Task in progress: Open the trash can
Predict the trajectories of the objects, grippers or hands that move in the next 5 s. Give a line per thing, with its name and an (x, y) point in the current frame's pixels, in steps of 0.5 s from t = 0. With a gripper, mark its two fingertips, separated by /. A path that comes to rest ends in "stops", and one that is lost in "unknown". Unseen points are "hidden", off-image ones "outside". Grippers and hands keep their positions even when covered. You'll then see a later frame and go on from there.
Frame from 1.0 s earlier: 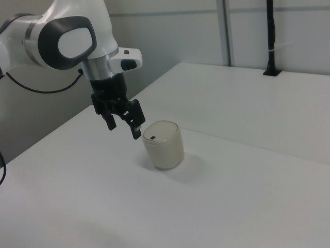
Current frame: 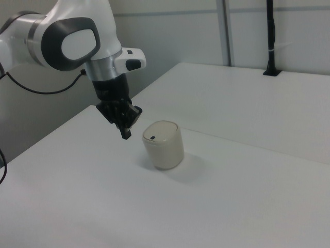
cream trash can lid: (161, 131) (161, 131) (161, 131) (161, 131) (161, 131) (161, 131) (161, 131) (162, 126) (164, 117) (164, 114) (164, 114)
gripper: (129, 138)/(127, 137) (138, 137)/(138, 137) (153, 132)/(153, 132) (152, 135)/(151, 135) (155, 138)/(154, 138) (156, 136)/(156, 136) (156, 137)/(155, 137) (154, 125)/(154, 125) (145, 112)/(145, 112) (140, 124)/(140, 124) (139, 132)/(137, 132)

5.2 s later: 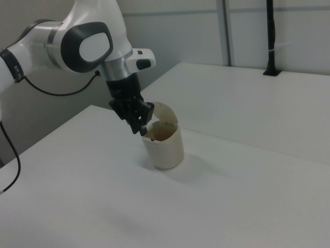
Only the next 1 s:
gripper: (145, 134)/(138, 133) (154, 134)/(134, 130) unknown

